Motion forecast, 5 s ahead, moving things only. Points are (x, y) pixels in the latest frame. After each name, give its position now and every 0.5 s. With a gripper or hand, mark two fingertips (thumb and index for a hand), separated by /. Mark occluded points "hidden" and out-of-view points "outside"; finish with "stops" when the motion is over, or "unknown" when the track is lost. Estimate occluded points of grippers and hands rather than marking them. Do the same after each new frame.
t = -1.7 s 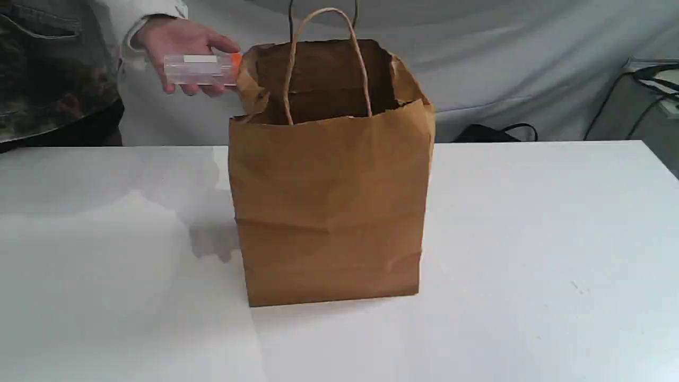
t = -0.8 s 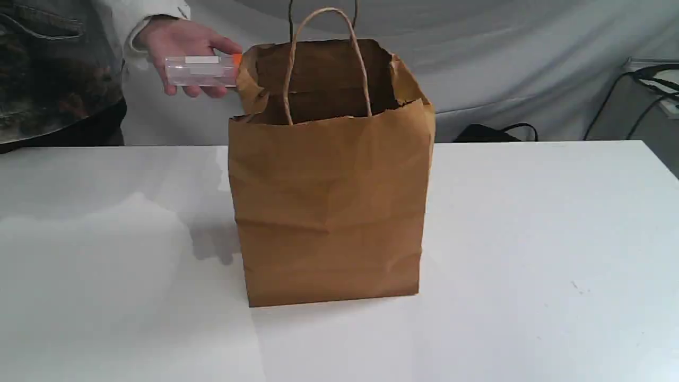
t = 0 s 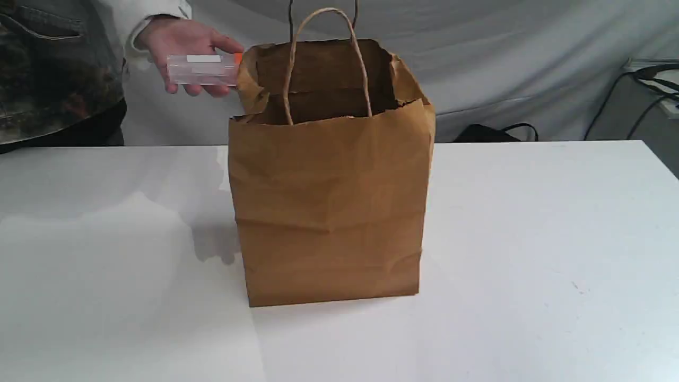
robot's left gripper: outside outside outside outside outside (92, 44)/(151, 17) (146, 27)/outside (223, 51)/(292, 35) (228, 82)/(294, 79) (260, 93)/(281, 90) (267, 104)/(269, 104)

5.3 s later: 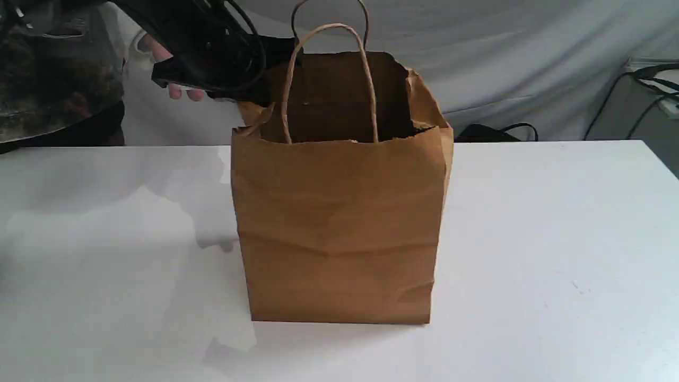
brown paper bag: (341, 190) (342, 190) (342, 190) (342, 189) (342, 188) (341, 187) (341, 190) (330, 187) (349, 176) (363, 174) (365, 180)
clear tube with orange cap: (210, 74) (211, 74) hidden hidden hidden hidden hidden (220, 57) (220, 46) (234, 25) (258, 6)
hand on the right: (246, 55)/(243, 95) (246, 55)/(243, 95) (248, 48)/(244, 88) (249, 44)/(244, 85) (249, 41)/(244, 82) (249, 39)/(244, 80) (249, 38)/(244, 80) (247, 34)/(246, 73) (233, 28)/(251, 59) (241, 15)/(265, 44) (277, 6)/(277, 32)
robot's left gripper: (267, 108)/(267, 107) (267, 107)/(267, 107) (267, 106)/(267, 106) (267, 106)/(267, 106) (268, 103)/(268, 103) (268, 102)/(268, 102) (270, 102)/(270, 102) (212, 125)/(212, 125) (216, 163)/(216, 163) (242, 213)/(242, 213) (240, 240)/(240, 240)
robot's right gripper: outside outside (663, 108)/outside (432, 124)/(472, 86) (397, 72)/(435, 36) (318, 103)/(355, 66) (319, 102)/(337, 89) (305, 133)/(305, 133) outside outside outside

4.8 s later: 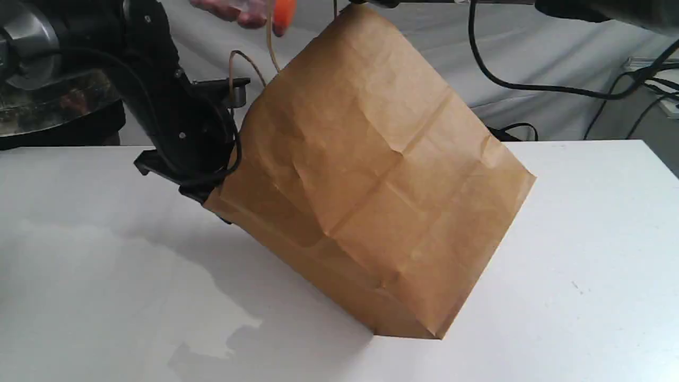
brown paper bag: (367, 178) (363, 181) (311, 181) (270, 180) (272, 179) (274, 178) (275, 184) (275, 188) stops
hand on the right: (267, 0)/(280, 30) (291, 15)/(273, 35) (215, 85)/(200, 96) (155, 141)/(141, 144) outside outside outside (101, 45)/(83, 65) (129, 25)/(114, 48) (152, 31)/(134, 51) (176, 55)/(163, 68)
robot's left gripper: (242, 224)/(242, 224) (240, 240)/(240, 240) (197, 136)/(197, 136) (179, 99)/(179, 99) (171, 106)/(176, 107) (120, 75)/(190, 87) (94, 9)/(173, 18) (72, 4)/(156, 18) (87, 27)/(168, 39) (68, 36)/(154, 42) outside/(21, 27)
robot's right gripper: outside outside outside (286, 104)/(286, 104) (279, 87)/(280, 86) (256, 45)/(300, 23) (256, 76)/(288, 35) (282, 97)/(308, 60) (316, 103)/(337, 58) (336, 105)/(365, 20) (407, 67)/outside

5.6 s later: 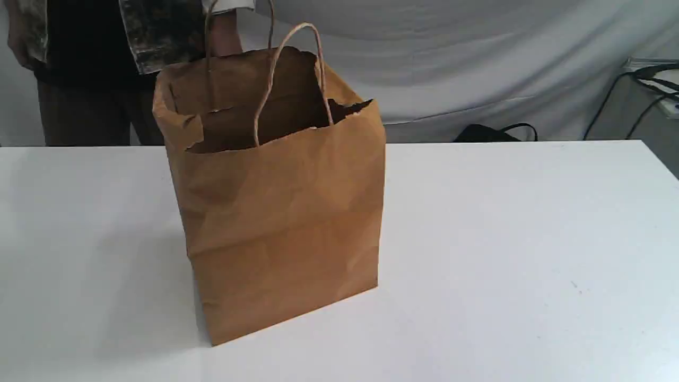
hand on the right: (215, 56)/(232, 66) (220, 57)/(234, 67) (229, 56)/(243, 67) (232, 54)/(248, 66) (228, 53)/(243, 66) (230, 53)/(245, 66) (231, 53)/(246, 66) (232, 53)/(247, 66) (231, 53)/(245, 65) (231, 52)/(246, 58) (198, 49)/(210, 64)
hand on the left: (31, 57)/(33, 70) (43, 57)/(45, 70) (51, 56)/(53, 69) (54, 57)/(54, 70) (57, 59)/(56, 72) (57, 63)/(60, 75) (58, 67)/(60, 81) (59, 67)/(61, 81) (59, 64)/(62, 77) (56, 76)/(56, 88) (37, 85)/(41, 98)

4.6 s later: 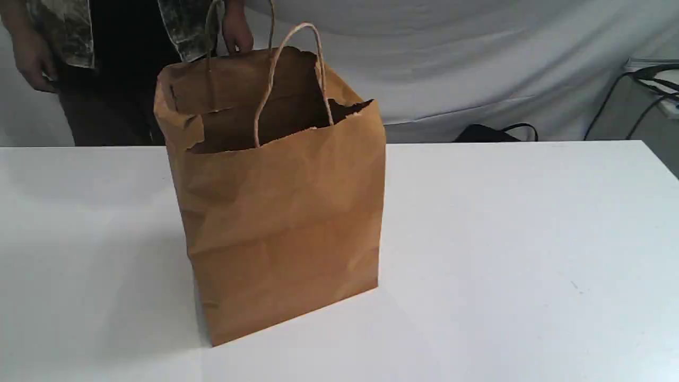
hand on the right: (231, 52)/(246, 56) (196, 50)/(208, 65) (188, 55)/(199, 69) (183, 54)/(195, 68) (185, 54)/(197, 69) (184, 54)/(197, 68) (185, 55)/(197, 69) (189, 55)/(201, 69) (192, 54)/(204, 68) (192, 51)/(204, 64) (192, 50)/(204, 62)
hand on the left: (55, 79)/(55, 91) (32, 86)/(37, 98) (12, 91)/(18, 102) (10, 93)/(16, 104) (12, 93)/(20, 106) (14, 92)/(20, 104) (15, 90)/(22, 102) (17, 91)/(24, 103) (17, 90)/(23, 102) (21, 89)/(27, 101) (24, 89)/(30, 101)

